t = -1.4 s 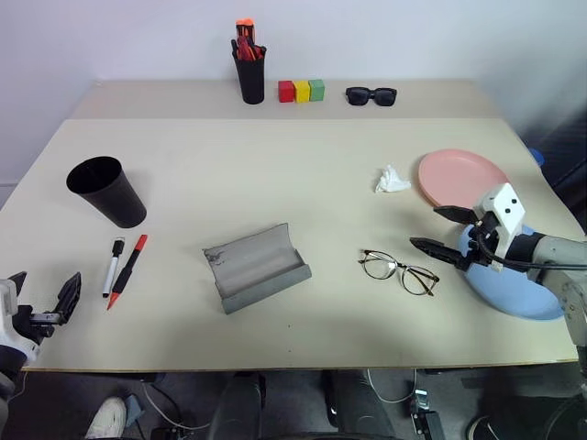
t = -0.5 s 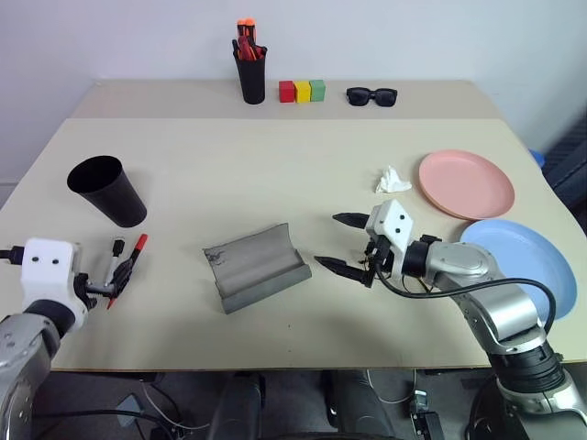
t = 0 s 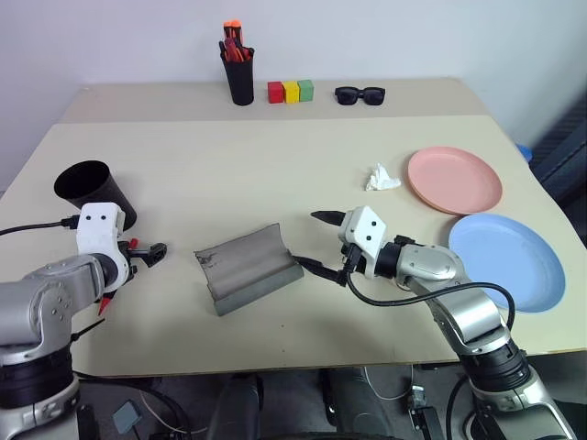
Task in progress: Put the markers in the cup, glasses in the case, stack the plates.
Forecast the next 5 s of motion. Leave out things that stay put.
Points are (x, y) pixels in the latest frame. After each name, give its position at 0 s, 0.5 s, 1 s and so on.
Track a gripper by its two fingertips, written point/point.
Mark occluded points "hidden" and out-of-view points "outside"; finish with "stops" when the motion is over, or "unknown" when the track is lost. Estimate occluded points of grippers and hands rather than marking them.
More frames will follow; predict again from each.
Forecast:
red and black marker: (119, 277) (89, 213) (58, 150) (46, 114) hidden (84, 190) (84, 190) (84, 190) (84, 190) hidden hidden
left gripper: (103, 251)/(165, 247) (70, 185)/(113, 181) (37, 120)/(60, 115) (24, 82)/(35, 78) (13, 114)/(65, 99) outside (73, 254)/(121, 247) outside outside outside (28, 145)/(75, 133)
right gripper: (310, 214)/(291, 256) (298, 203)/(279, 247) (287, 193)/(267, 239) (278, 185)/(258, 233) (278, 187)/(258, 233) (282, 191)/(262, 237) (278, 195)/(261, 241) (276, 189)/(256, 234) (273, 178)/(249, 221) (266, 171)/(241, 215) (262, 173)/(237, 218)

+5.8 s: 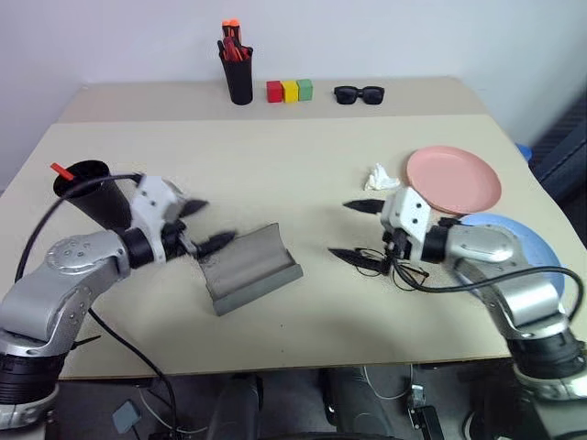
grey glasses case: (252, 269) (255, 251) (258, 230) (264, 225) (267, 226) (269, 227) (269, 227) (269, 227) (269, 227) (270, 229) (274, 231)
thin-framed eyeglasses: (395, 271) (395, 271) (395, 271) (396, 267) (398, 261) (399, 257) (400, 253) (400, 250) (357, 231) (290, 211) (283, 227)
left gripper: (208, 202)/(237, 233) (236, 238)/(252, 264) (244, 249)/(251, 264) (250, 247)/(256, 259) (250, 248)/(257, 263) (249, 247)/(257, 265) (265, 262)/(272, 281) (272, 273)/(279, 292) (243, 265)/(252, 282) (199, 245)/(213, 258) (193, 229)/(206, 238)
right gripper: (342, 203)/(327, 248) (352, 214)/(338, 259) (351, 217)/(337, 262) (368, 229)/(356, 262) (384, 244)/(374, 264) (396, 256)/(389, 266) (403, 235)/(393, 264) (404, 229)/(396, 255) (358, 219)/(356, 223) (293, 200)/(291, 204) (285, 206)/(282, 224)

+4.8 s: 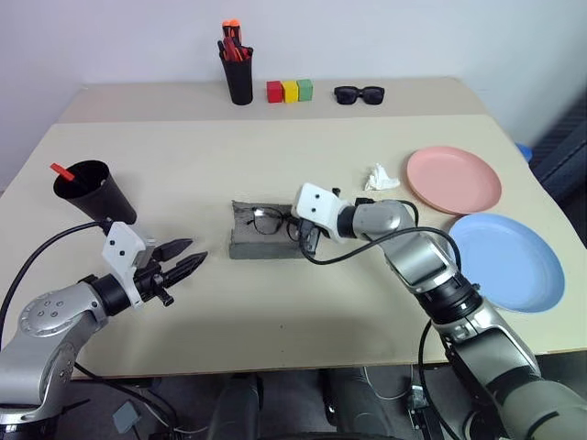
grey glasses case: (271, 231) (278, 231) (278, 231) (277, 238) (274, 253) stops
pink plate: (457, 181) (457, 181) (457, 181) (457, 181) (457, 181) (457, 181) (463, 175) (511, 224) (514, 254) (511, 260) (511, 261)
crumpled white tissue: (383, 180) (383, 180) (383, 180) (383, 180) (383, 180) (383, 180) (383, 180) (383, 180) hidden hidden (471, 187)
left gripper: (193, 240)/(208, 252) (194, 212)/(203, 217) (255, 171)/(258, 174) (278, 202)/(281, 206) (268, 237)/(270, 240) (269, 221)/(271, 224) (275, 226)/(277, 229) (287, 227)/(289, 230) (280, 229)/(282, 232) (263, 228)/(266, 230) (260, 222)/(262, 225)
right gripper: (288, 214)/(285, 218) (282, 195)/(276, 234) (322, 209)/(311, 249) (351, 223)/(336, 263) (356, 212)/(339, 249) (438, 189)/(427, 209) (433, 186)/(427, 198) (486, 241)/(483, 251) (456, 224)/(448, 243) (398, 186)/(384, 194) (444, 186)/(435, 192)

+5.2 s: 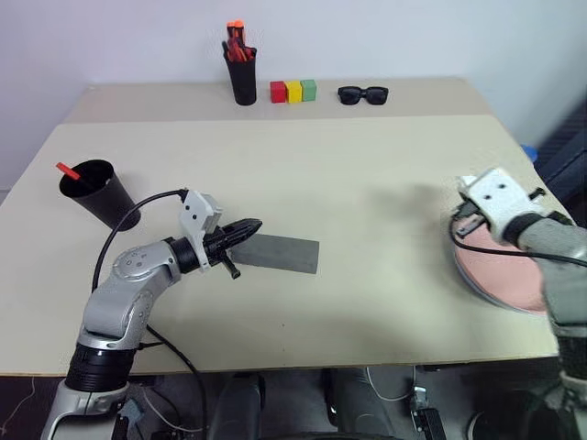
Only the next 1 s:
crumpled white tissue: (471, 187) (487, 234) (488, 254)
left gripper: (260, 220)/(262, 223) (188, 227)/(191, 230) (136, 236)/(139, 238)
right gripper: (472, 191)/(467, 195) (444, 195)/(428, 214) (414, 182)/(390, 211)

